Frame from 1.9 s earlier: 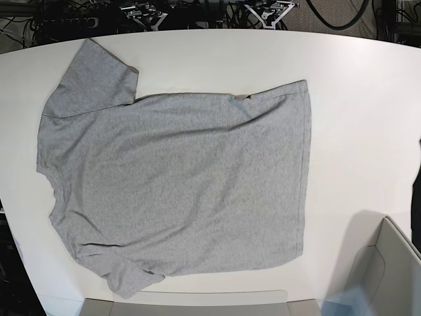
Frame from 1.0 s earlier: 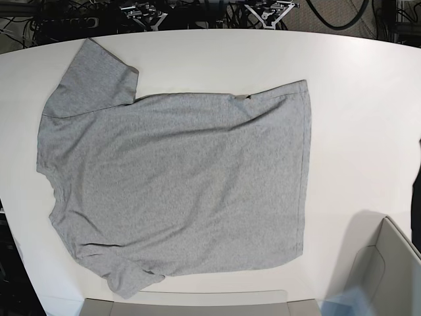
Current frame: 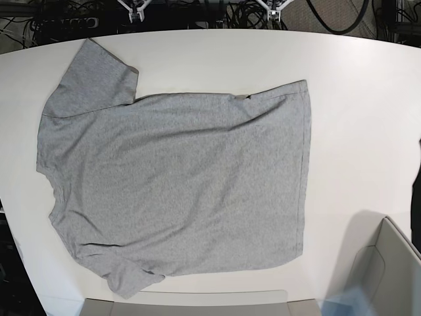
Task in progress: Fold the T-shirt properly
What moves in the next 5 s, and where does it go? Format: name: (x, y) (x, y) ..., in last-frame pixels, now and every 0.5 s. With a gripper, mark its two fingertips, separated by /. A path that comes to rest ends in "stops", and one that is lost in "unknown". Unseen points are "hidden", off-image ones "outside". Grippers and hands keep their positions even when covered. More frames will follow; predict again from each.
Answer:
grey T-shirt: (174, 177) (174, 177) (174, 177) (174, 177) (174, 177) (174, 177) (174, 177) (174, 177) (174, 177) (172, 176) (182, 161)
robot's left gripper: outside (276, 1)/(276, 1) (291, 15)/(291, 15) (296, 14)/(296, 14) (296, 15)/(296, 15) (297, 17)/(297, 17) (316, 65)/(300, 66) (311, 78)/(299, 81) (301, 83)/(290, 85) (285, 81)/(282, 82) (310, 70)/(309, 70)
robot's right gripper: (143, 7)/(143, 7) outside (105, 10)/(102, 10) (61, 38)/(50, 35) (72, 69)/(63, 65) (114, 69)/(107, 65) (88, 72)/(82, 67) (86, 73)/(79, 67) (86, 73)/(79, 67) (78, 70)/(77, 69) (69, 60)/(68, 59)

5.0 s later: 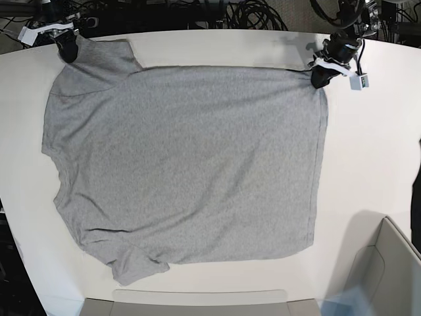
grey T-shirt: (182, 161) (205, 134) (205, 136) (205, 154) (206, 162) (206, 167) (205, 168) (206, 169) (207, 170) (206, 166) (205, 156)
robot's left gripper: (310, 70)/(309, 70) (331, 45)/(330, 45) (332, 63)/(330, 63) (348, 88)/(347, 89) (345, 105)/(344, 106) (339, 125)/(338, 125) (335, 133)/(334, 133) (351, 142)/(339, 146) (306, 119)/(306, 119) (305, 102)/(305, 102) (308, 75)/(307, 75)
robot's right gripper: (69, 60)/(68, 59) (91, 49)/(91, 49) (91, 67)/(91, 67) (82, 102)/(82, 102) (78, 133)/(78, 133) (83, 151)/(83, 151) (85, 165)/(85, 165) (89, 167)/(73, 169) (90, 137)/(84, 137) (83, 119)/(78, 119) (83, 98)/(82, 98)

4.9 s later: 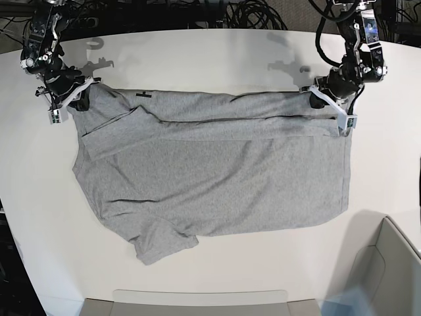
grey T-shirt: (206, 162) (202, 131) (201, 124) (201, 124) (201, 124) (200, 122) stops
robot's left gripper: (308, 80)/(308, 80) (308, 39)/(308, 39) (327, 46)/(327, 46) (326, 69)/(325, 69) (327, 79)/(326, 79) (327, 81)/(327, 81) (327, 85)/(326, 85) (323, 78)/(323, 78) (324, 81)/(324, 81) (337, 129)/(324, 127) (338, 187)/(324, 183)
robot's right gripper: (84, 104)/(83, 104) (60, 78)/(60, 78) (44, 106)/(43, 106) (58, 170)/(55, 171) (98, 200)/(98, 200) (93, 165)/(93, 165) (88, 178)/(73, 184) (100, 202)/(85, 205) (108, 196)/(94, 197) (127, 195)/(112, 198) (125, 194)/(111, 197)

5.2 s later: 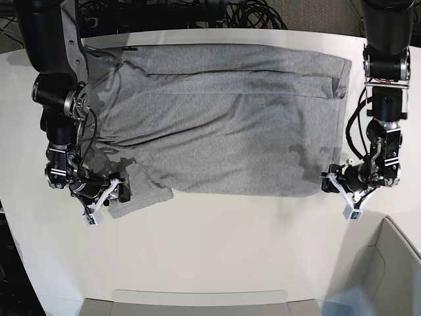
grey T-shirt: (199, 121) (199, 121) (199, 121) (199, 123) (199, 123) (196, 114) (195, 103) (193, 96) (191, 93) stops
robot's left gripper: (331, 183)/(317, 178) (327, 174)/(314, 170) (319, 170)/(318, 170) (326, 173)/(325, 173) (326, 171)/(325, 171) (332, 147)/(332, 146) (344, 130)/(344, 129) (339, 109)/(339, 108) (344, 93)/(343, 92) (335, 71)/(334, 71) (352, 83)/(335, 74)
robot's right gripper: (124, 194)/(110, 197) (125, 194)/(110, 197) (118, 196)/(117, 196) (112, 219)/(111, 219) (114, 210)/(113, 211) (105, 188)/(104, 188) (98, 165)/(97, 165) (72, 147)/(71, 147) (72, 123)/(71, 124) (70, 104)/(68, 104) (76, 104)/(63, 107)

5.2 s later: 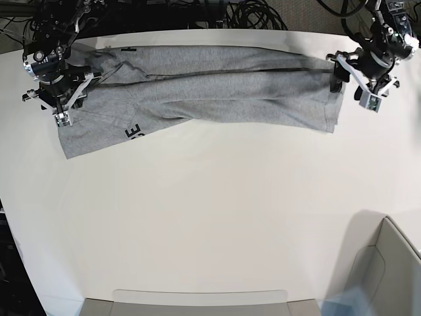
grey T-shirt: (189, 91) (189, 91) (189, 92) (188, 97) (187, 103) (204, 100) (221, 97) (220, 97) (208, 98) (204, 99) (203, 99)
robot's left gripper: (346, 89)/(327, 78) (346, 97)/(328, 88) (320, 88)/(304, 79) (309, 83)/(306, 82) (331, 90)/(329, 89) (366, 89)/(364, 89) (378, 74)/(376, 73) (364, 85)/(361, 84) (289, 79)/(287, 77) (256, 95)/(253, 93) (249, 94)/(245, 92)
robot's right gripper: (76, 105)/(63, 108) (78, 103)/(65, 106) (78, 103)/(65, 105) (76, 103)/(63, 106) (65, 113)/(52, 114) (63, 115)/(50, 116) (63, 115)/(50, 116) (65, 117)/(52, 118) (67, 119)/(54, 119) stops

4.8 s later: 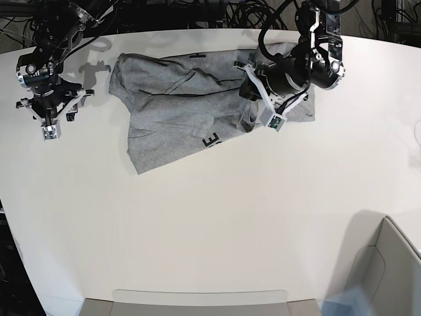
grey T-shirt: (203, 99) (203, 100) (200, 100) (200, 100) (200, 101) (187, 100) (187, 100) (185, 101) (184, 103) (183, 106) (183, 107)
robot's left gripper: (245, 86)/(242, 85) (239, 109)/(236, 107) (249, 111)/(241, 108) (247, 113)/(237, 108) (259, 92)/(252, 89) (217, 86)/(210, 83) (196, 91)/(190, 86) (245, 76)/(245, 75) (254, 78)/(254, 78) stops
robot's right gripper: (68, 117)/(56, 118) (68, 119)/(56, 120) (68, 119)/(56, 120) (68, 119)/(56, 120) (69, 122)/(56, 123) (68, 120)/(56, 121) (69, 122)/(56, 122) (87, 133)/(74, 135) (116, 134)/(97, 139) (111, 113)/(94, 114) (141, 125)/(126, 127)

